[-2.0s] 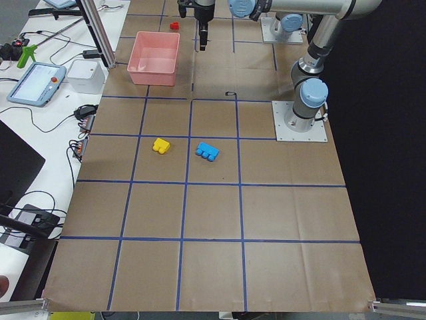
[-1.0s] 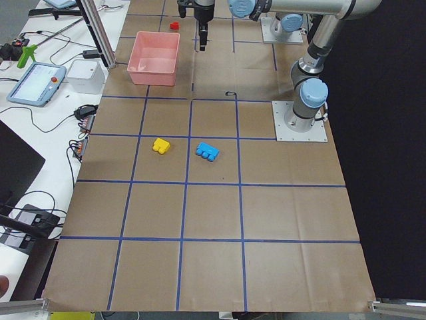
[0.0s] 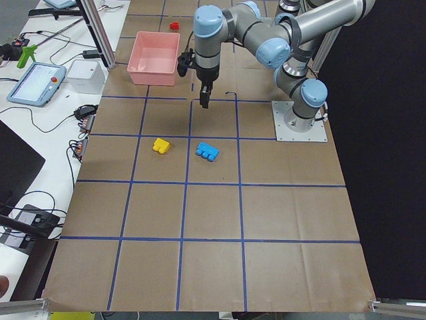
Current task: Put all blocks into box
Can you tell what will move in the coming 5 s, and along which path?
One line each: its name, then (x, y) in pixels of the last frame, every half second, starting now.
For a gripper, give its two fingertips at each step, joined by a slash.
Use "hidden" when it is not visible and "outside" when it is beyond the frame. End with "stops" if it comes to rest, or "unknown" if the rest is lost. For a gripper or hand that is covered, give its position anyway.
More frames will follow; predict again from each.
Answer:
blue block: (207, 151) (207, 151) (207, 151) (207, 151) (207, 151) (207, 151) (207, 152) (207, 153) (197, 142) (183, 128) (165, 110)
green block: hidden hidden (208, 10) (208, 10) (208, 10) (208, 10) hidden hidden hidden (160, 18) hidden
robot's left gripper: (206, 109)/(210, 91) (208, 122)/(217, 104) (200, 127)/(210, 110) (193, 144)/(202, 128) (195, 156)/(204, 141) (198, 158)/(207, 144) (200, 158)/(208, 146) (200, 157)/(206, 148) (194, 155)/(200, 145) (176, 137)/(181, 125) (157, 117)/(160, 106)
robot's right gripper: outside outside (207, 0)/outside (208, 9)/(208, 3) (210, 12)/(210, 6) (211, 11)/(211, 6) outside outside outside (161, 21)/(160, 21) (156, 24)/(149, 20)

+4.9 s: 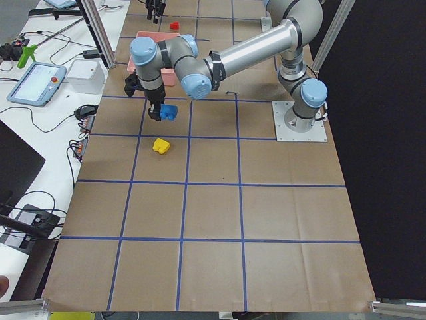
blue block: (166, 112) (162, 98) (159, 85) (156, 71) (156, 70) (156, 70) (156, 70) hidden hidden hidden (156, 70)
red block: (174, 25) hidden hidden hidden hidden hidden (174, 25) (171, 25) (160, 29) (148, 33) (144, 47)
robot's left gripper: (160, 121)/(163, 109) (142, 89)/(143, 79) (145, 64)/(144, 55) (152, 64)/(150, 54) (148, 59)/(147, 46) (142, 77)/(143, 63) (142, 111)/(149, 95) (140, 134)/(152, 119) (148, 148)/(159, 134) (155, 152)/(165, 138) (159, 153)/(166, 142)
robot's right gripper: (155, 24)/(150, 21) (160, 12)/(154, 4) (172, 8)/outside (180, 22)/(179, 12) (179, 28)/(179, 19) (176, 30)/(176, 22) (177, 30)/(177, 25) (174, 19)/(174, 16) (166, 11)/(165, 8) (149, 35)/(147, 32) (147, 38)/(142, 31)

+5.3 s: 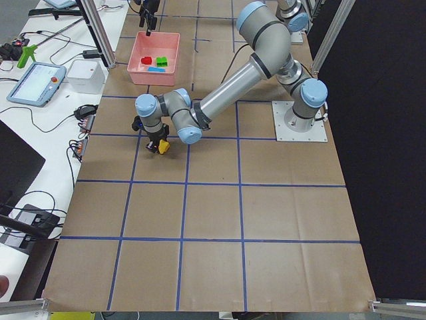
yellow block: (162, 146) (155, 128) (148, 111) (143, 93) (144, 77) (145, 61) hidden hidden hidden hidden hidden
robot's left gripper: (158, 152)/(165, 143) (155, 151)/(161, 141) (145, 133)/(152, 122) (142, 94)/(144, 84) (145, 66)/(144, 57) (150, 65)/(148, 57) (148, 61)/(145, 50) (151, 55)/(151, 42) (172, 50)/(175, 37) (193, 55)/(197, 41) (199, 56)/(202, 42)
robot's right gripper: (150, 33)/(144, 25) (174, 4)/outside outside outside outside stops

